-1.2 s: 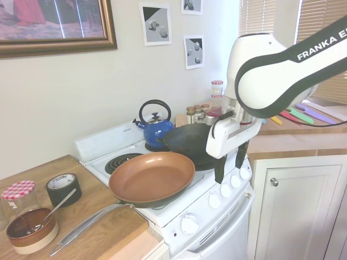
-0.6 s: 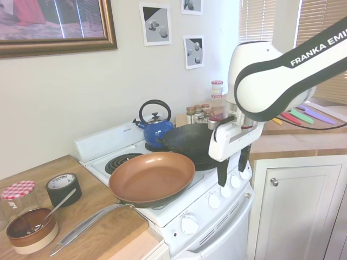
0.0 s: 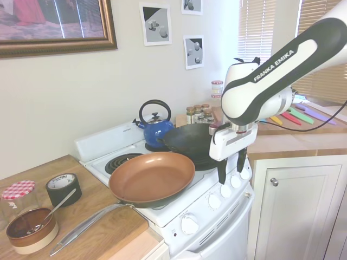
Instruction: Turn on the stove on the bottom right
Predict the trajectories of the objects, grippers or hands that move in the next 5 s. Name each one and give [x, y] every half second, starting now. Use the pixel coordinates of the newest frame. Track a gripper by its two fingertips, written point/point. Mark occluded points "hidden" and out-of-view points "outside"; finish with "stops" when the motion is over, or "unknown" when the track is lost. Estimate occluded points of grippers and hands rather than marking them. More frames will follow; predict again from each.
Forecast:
gripper: [238, 172]/[224, 181] [236, 171]/[224, 179] [236, 175]/[229, 179] [239, 175]/[238, 176] [247, 171]/[247, 171] [252, 166]/[252, 166] [251, 170]/[251, 170] [250, 172]/[250, 172] [250, 170]/[250, 170] [251, 168]/[251, 168] [247, 169]/[247, 169]

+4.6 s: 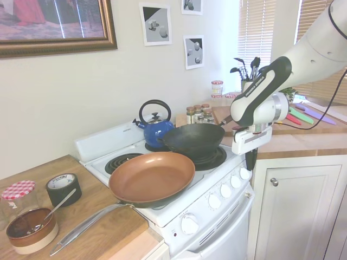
gripper: [250, 169]/[250, 169] [246, 169]/[246, 169] [243, 171]/[243, 171] [243, 174]/[243, 174] [244, 178]/[244, 178] [246, 181]/[246, 181] [245, 182]/[245, 182] [247, 183]/[247, 183] [247, 182]/[247, 182] [248, 180]/[243, 183] [251, 175]/[240, 184]

